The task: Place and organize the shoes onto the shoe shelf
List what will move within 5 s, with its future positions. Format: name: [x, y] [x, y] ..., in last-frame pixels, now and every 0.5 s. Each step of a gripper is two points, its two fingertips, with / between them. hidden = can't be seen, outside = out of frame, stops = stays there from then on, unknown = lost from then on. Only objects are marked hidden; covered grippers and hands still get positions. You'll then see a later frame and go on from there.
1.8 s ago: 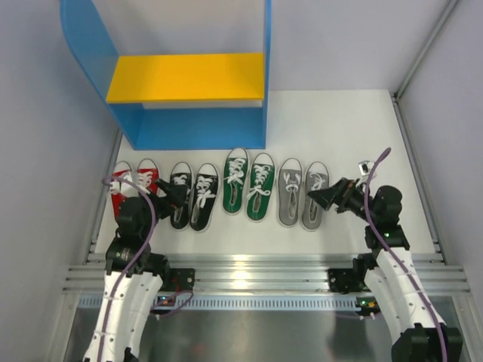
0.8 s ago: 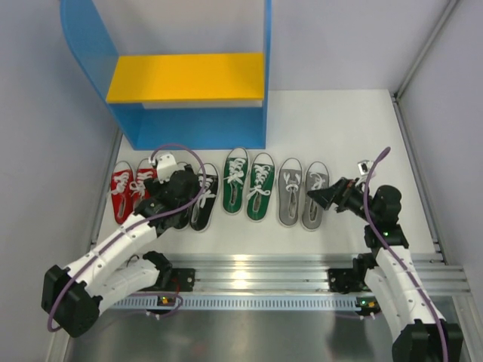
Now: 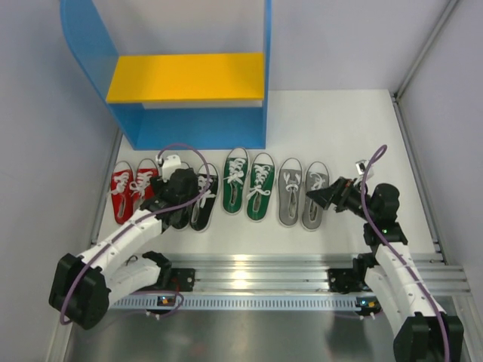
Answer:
black sneaker: [180, 195] [180, 195] [181, 192] [199, 167] [211, 131] [180, 72] [138, 63] [133, 70] [132, 74] [134, 78] [136, 81]
robot's left gripper: [165, 193]/[189, 188] [176, 194]/[186, 192] [179, 191]/[180, 190] [202, 186]/[203, 186] [207, 130]/[208, 130] [177, 66]/[179, 66] [132, 63]/[133, 62] [130, 69]/[132, 69] [126, 72]/[128, 72] [119, 64]/[132, 60] [121, 49]/[138, 45]
robot's right gripper: [308, 192]/[320, 192] [308, 193]/[320, 193] [308, 193]/[320, 193] [308, 193]/[321, 192] [308, 193]/[321, 192] [307, 195]/[319, 194] [305, 197]/[316, 197] [305, 195]/[315, 196] [304, 198]/[314, 199] stops

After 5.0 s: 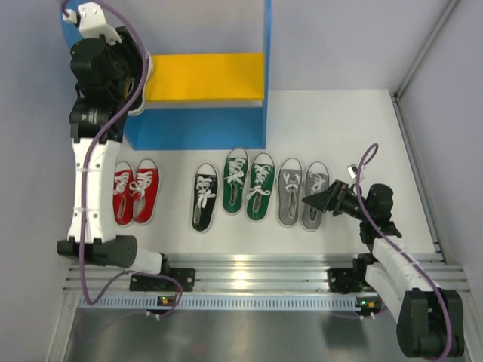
black sneaker: [205, 198] [205, 198] [205, 198] [205, 198] [205, 198] [205, 198] [203, 164] [181, 106] [170, 76] [161, 76] [163, 78]
robot's left gripper: [122, 51]/[138, 47] [181, 165]/[207, 162] [190, 196]/[214, 193] [196, 198]/[217, 196] [200, 196]/[206, 195] [203, 194]/[203, 194] [198, 173]/[199, 173] [190, 100]/[191, 100] [163, 64]/[164, 64] [154, 69]/[155, 69] [150, 68]/[160, 66]

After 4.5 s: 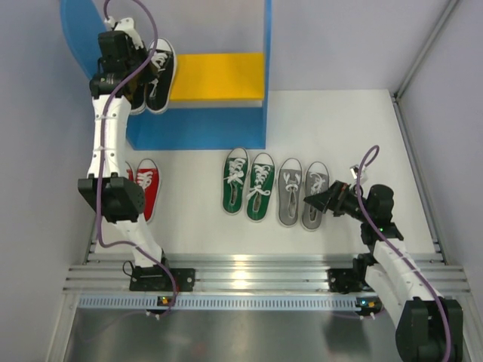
green sneaker: [235, 181] [235, 181] [235, 181] [235, 181] [235, 181] [235, 181] [234, 183] [234, 184] [235, 147] [236, 106] [227, 92]
robot's left gripper: [154, 69]/[155, 68] [148, 68]/[161, 65] [149, 66]/[177, 61] [218, 156]/[241, 161] [221, 195]/[245, 199] [220, 201]/[243, 203] [234, 200]/[236, 200] [234, 204]/[235, 205] [234, 171]/[235, 171] [205, 102]/[207, 102] [214, 89]/[215, 89]
robot's right gripper: [305, 198]/[317, 199] [305, 199]/[316, 201] [305, 199]/[316, 200] [307, 199]/[320, 200] [319, 188]/[336, 190] [319, 191]/[337, 193] stops

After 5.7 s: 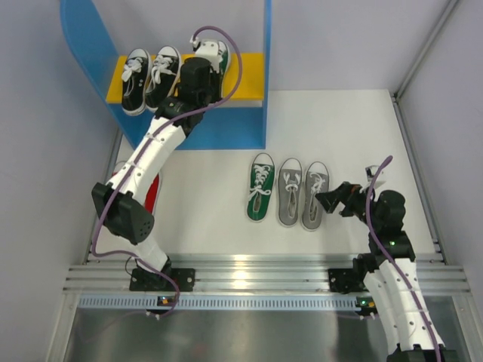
green sneaker: [260, 187] [260, 187] [260, 187] [261, 187] [261, 187] [260, 190] [257, 185] [246, 152] [239, 123] [239, 104] [239, 86]
robot's left gripper: [207, 83]/[218, 84] [221, 123]/[250, 129] [240, 205]/[264, 215] [247, 207]/[270, 214] [254, 205]/[271, 209] [261, 207]/[262, 207] [254, 196]/[255, 196] [236, 169]/[238, 169] [230, 135]/[232, 136] [229, 110]/[231, 110] [233, 93]/[235, 94]

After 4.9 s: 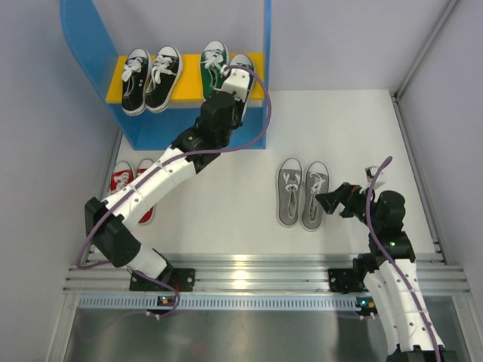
green sneaker: [239, 90] [241, 79] [241, 75] stops
robot's left gripper: [233, 98]/[234, 99] [236, 86]/[238, 86] [238, 85]/[240, 86] [241, 84]/[242, 84] [243, 84]/[244, 84] [225, 86]/[256, 88] [189, 154]/[219, 155] [162, 188]/[191, 183] [144, 197]/[170, 188] [142, 200]/[166, 190] [146, 204]/[163, 197]
robot's right gripper: [317, 195]/[335, 195] [317, 195]/[335, 195] [317, 195]/[335, 195] [317, 195]/[335, 195] [317, 195]/[335, 195] [317, 195]/[335, 195] [316, 196]/[334, 197] [312, 203]/[327, 205] [304, 205]/[319, 205] [301, 203]/[317, 201] [301, 203]/[317, 200]

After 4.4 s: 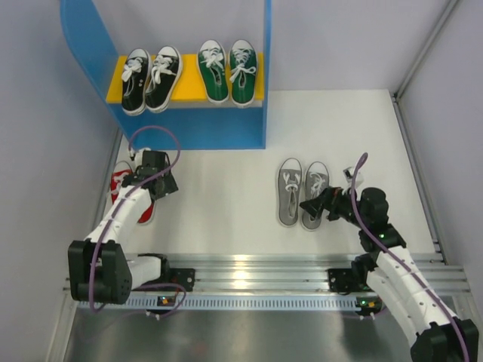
red sneaker: [146, 192] [152, 190] [175, 190] [208, 191] [220, 192] [218, 194] [218, 194] [218, 194] [220, 196] [210, 187] [188, 166]
robot's left gripper: [142, 200]/[166, 190] [142, 204]/[163, 196] [174, 201]/[174, 201] [221, 204]/[221, 204] [220, 196]/[245, 198] [214, 210]/[241, 210] [206, 217]/[233, 214] [208, 218]/[231, 217] [223, 213]/[223, 213] [217, 204]/[217, 204] [186, 178]/[187, 178]

